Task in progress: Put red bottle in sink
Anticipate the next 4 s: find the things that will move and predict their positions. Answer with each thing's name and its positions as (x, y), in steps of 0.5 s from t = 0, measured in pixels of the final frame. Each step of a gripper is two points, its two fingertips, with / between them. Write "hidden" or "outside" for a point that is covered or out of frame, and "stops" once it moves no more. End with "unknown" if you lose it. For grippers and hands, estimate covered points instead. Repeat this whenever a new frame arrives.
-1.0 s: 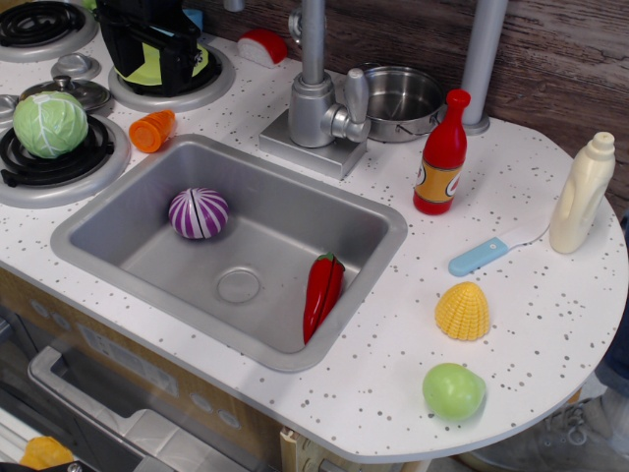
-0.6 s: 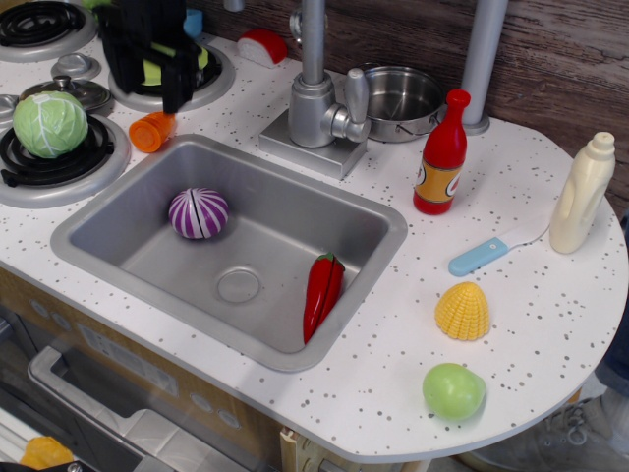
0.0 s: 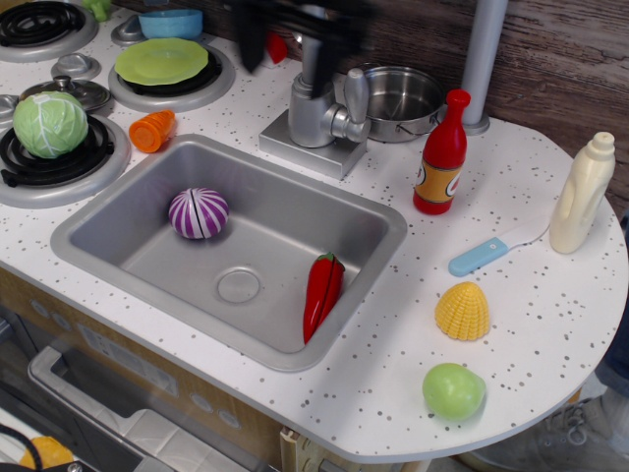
red bottle: (441, 161) (441, 161) (441, 161) (440, 161) (435, 162) (426, 153) (370, 114) (332, 157) (295, 200)
black gripper: (250, 72)/(316, 95) (424, 56)/(490, 90) (482, 53)/(538, 83) (433, 84)/(484, 115) (418, 104)/(456, 127) (422, 102)/(448, 117) (372, 61)/(396, 78) (329, 109)/(352, 125) (286, 157)/(309, 173)

